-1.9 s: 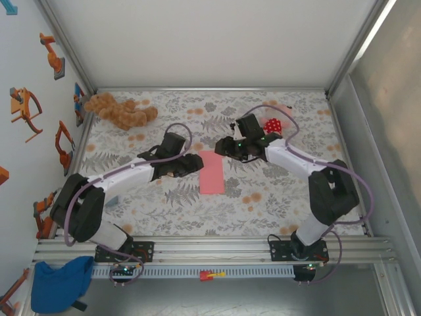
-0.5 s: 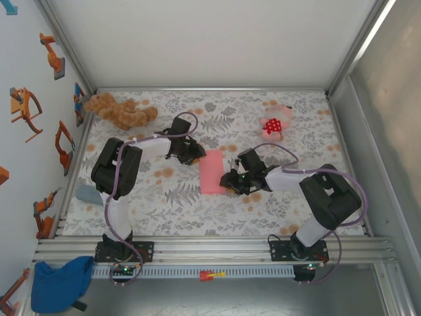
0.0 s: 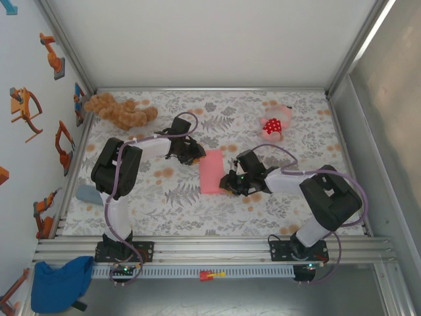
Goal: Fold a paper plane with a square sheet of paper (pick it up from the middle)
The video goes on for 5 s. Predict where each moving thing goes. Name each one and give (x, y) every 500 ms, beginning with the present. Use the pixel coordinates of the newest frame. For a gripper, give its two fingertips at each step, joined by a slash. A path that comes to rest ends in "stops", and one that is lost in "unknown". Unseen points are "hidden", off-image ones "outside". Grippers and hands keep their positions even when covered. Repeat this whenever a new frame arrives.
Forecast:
robot's left gripper: (200, 160)/(205, 157) (201, 159)/(205, 156) (205, 165)/(209, 163) (204, 167)/(208, 165) (204, 167)/(208, 165) (204, 167)/(208, 165) (204, 167)/(208, 165) (204, 167)/(208, 165) (204, 167)/(208, 165) (196, 166)/(200, 163) (186, 167)/(191, 164)
robot's right gripper: (219, 187)/(223, 189) (224, 188)/(224, 188) (225, 189)/(225, 190) (218, 182)/(218, 182) (211, 180)/(211, 181) (210, 180)/(210, 180) (209, 180)/(209, 180) (209, 180)/(209, 180) (209, 180)/(209, 180) (206, 179)/(210, 181) (204, 177)/(210, 181)

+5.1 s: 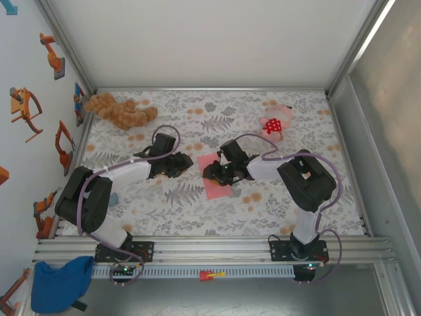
robot's left gripper: (187, 168)/(192, 165) (204, 175)/(205, 175) (205, 178)/(206, 178) (205, 178)/(205, 177) (205, 177)/(205, 177) (208, 171)/(209, 171) (214, 185)/(217, 184) (215, 187)/(216, 187) (215, 191)/(215, 191) (212, 191)/(212, 191) (211, 192)/(211, 192)
robot's right gripper: (204, 177)/(210, 181) (210, 181)/(210, 181) (210, 181)/(210, 181) (212, 176)/(212, 176) (217, 177)/(217, 177) stops

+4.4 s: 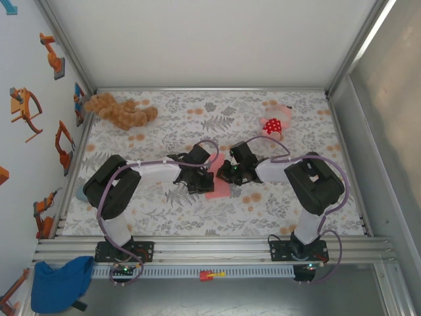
robot's left gripper: (212, 191)/(213, 191) (211, 192)/(211, 192) (203, 197)/(203, 197) (208, 188)/(208, 188) (206, 189)/(207, 189) (206, 189)/(206, 189) (206, 189)/(206, 189) (206, 189)/(206, 189) (206, 190)/(206, 190) (206, 188)/(207, 188) (207, 175)/(212, 173)
robot's right gripper: (218, 177)/(218, 177) (217, 177)/(217, 177) (217, 177)/(217, 177) (217, 177)/(217, 177) (218, 175)/(218, 175) (215, 178)/(215, 178) (211, 182)/(211, 182) (211, 184)/(211, 184) (219, 177)/(219, 177) (232, 165)/(233, 165) (227, 170)/(234, 175)

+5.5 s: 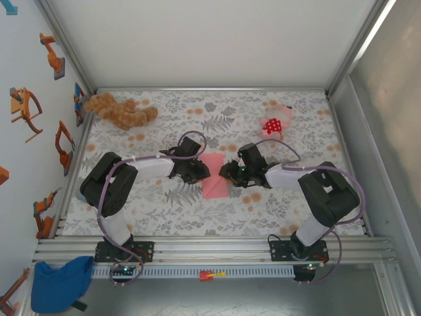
pink folded paper: (214, 176) (214, 175) (214, 175) (214, 175) (214, 175) (213, 171) (208, 153) (202, 134) (202, 135) (194, 136) (178, 144)
robot's left gripper: (204, 179)/(208, 177) (204, 178)/(208, 176) (204, 178)/(208, 177) (204, 178)/(208, 177) (204, 178)/(208, 177) (203, 178)/(208, 176) (184, 162)/(196, 154) (191, 150)/(199, 140) (195, 145)/(198, 141) (192, 148)/(193, 148) (171, 146)/(172, 145)
robot's right gripper: (220, 174)/(225, 178) (218, 178)/(222, 181) (219, 176)/(222, 179) (219, 177)/(222, 180) (216, 176)/(219, 178) (214, 179)/(214, 180) (213, 159)/(213, 159) (205, 137)/(205, 137) (205, 137)/(205, 137) (213, 143)/(215, 146) (247, 141)/(252, 143)

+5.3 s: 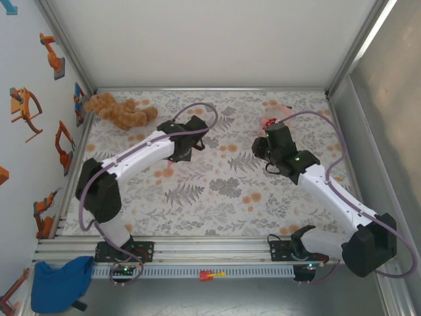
pink folded paper: (174, 153) (179, 157) (185, 160) (191, 163) (194, 165) (207, 169) (213, 171) stops
robot's left gripper: (172, 152)/(173, 152) (195, 167)/(200, 168) (186, 160)/(201, 158) (146, 171)/(165, 160) (147, 173)/(164, 160) (163, 174)/(179, 163) (184, 180)/(196, 171) (195, 185)/(202, 180) (200, 184)/(206, 180) (203, 177)/(208, 173) (203, 173)/(205, 172)
robot's right gripper: (257, 144)/(262, 146) (268, 151)/(273, 154) (247, 157)/(254, 159) (189, 165)/(198, 166) (187, 171)/(196, 171) (206, 177)/(215, 178) (213, 171)/(218, 173) (215, 175)/(220, 177) stops

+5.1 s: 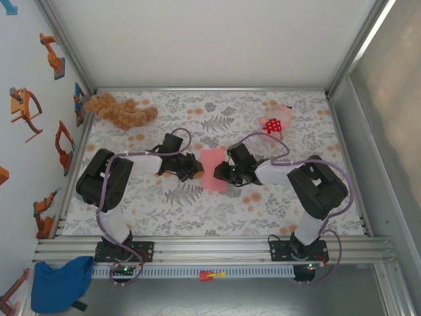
pink folded paper: (214, 170) (214, 170) (214, 170) (214, 170) (214, 170) (214, 169) (214, 169) (208, 175) (209, 177) stops
robot's left gripper: (204, 173)/(205, 172) (204, 173)/(204, 173) (204, 174)/(205, 174) (205, 173)/(205, 173) (204, 173)/(205, 173) (205, 173)/(205, 173) (201, 171)/(204, 169) (197, 164)/(201, 161) (201, 169)/(203, 168) stops
robot's right gripper: (215, 174)/(220, 176) (214, 162)/(226, 162) (211, 177)/(224, 169) (207, 190)/(218, 179) (209, 193)/(218, 181) (209, 184)/(214, 177) (208, 185)/(208, 185) (202, 188)/(202, 188) (201, 192)/(201, 192) (206, 185)/(206, 185) (207, 185)/(207, 185)

